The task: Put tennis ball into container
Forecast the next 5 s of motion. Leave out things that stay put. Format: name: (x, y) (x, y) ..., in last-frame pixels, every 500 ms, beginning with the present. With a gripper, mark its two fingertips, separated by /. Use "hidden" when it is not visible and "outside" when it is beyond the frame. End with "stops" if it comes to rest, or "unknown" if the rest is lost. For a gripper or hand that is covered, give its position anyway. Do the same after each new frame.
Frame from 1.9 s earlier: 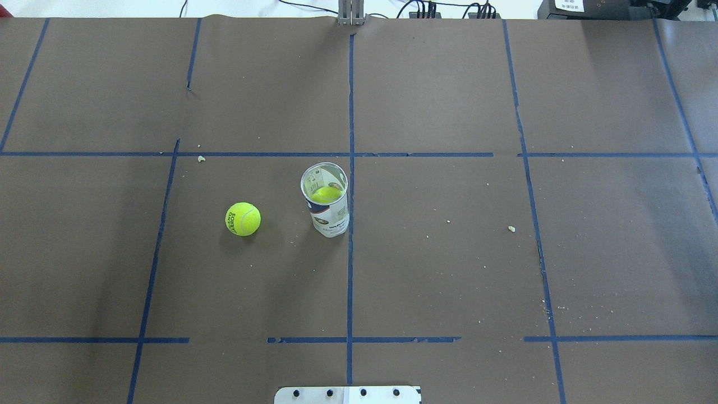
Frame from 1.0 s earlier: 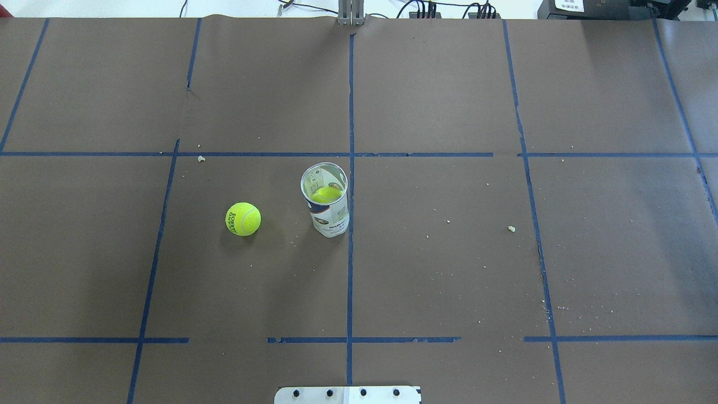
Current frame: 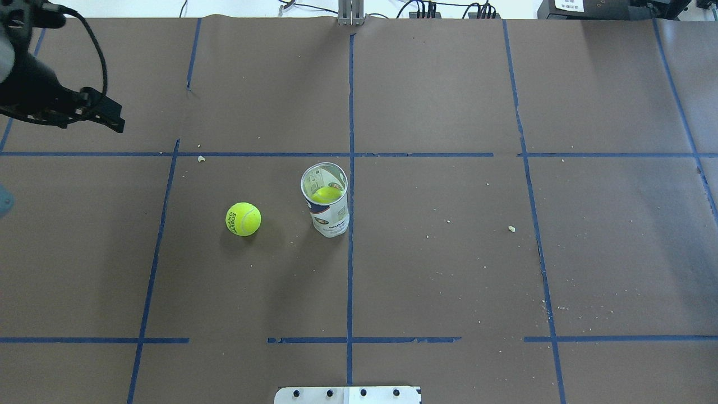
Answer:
yellow tennis ball: (243, 219) (243, 219) (243, 219) (243, 219) (243, 219) (243, 217) (243, 215) (228, 191) (219, 152) (258, 147) (297, 151)
robot's left gripper: (71, 125)/(123, 130) (171, 171)/(218, 171) (199, 187)/(243, 186) (212, 206)/(255, 205) (218, 212)/(259, 211) (222, 216)/(263, 215) (225, 220)/(262, 219) (215, 195)/(245, 194) (174, 131)/(214, 130) (212, 126)/(255, 123) (284, 157)/(324, 151)

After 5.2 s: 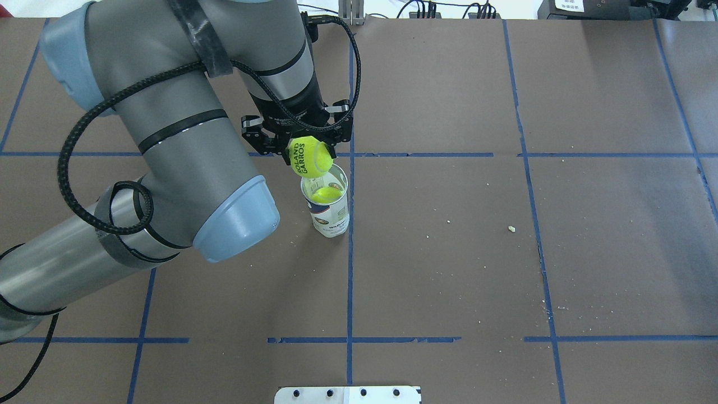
yellow tennis ball: (311, 156) (317, 162) (321, 177) (324, 189) stops
robot's left gripper: (291, 159)/(330, 154) (298, 166)/(337, 160) (292, 169)/(341, 163) (287, 170)/(342, 164) (233, 152)/(287, 155) (69, 67)/(123, 80) outside outside outside stops

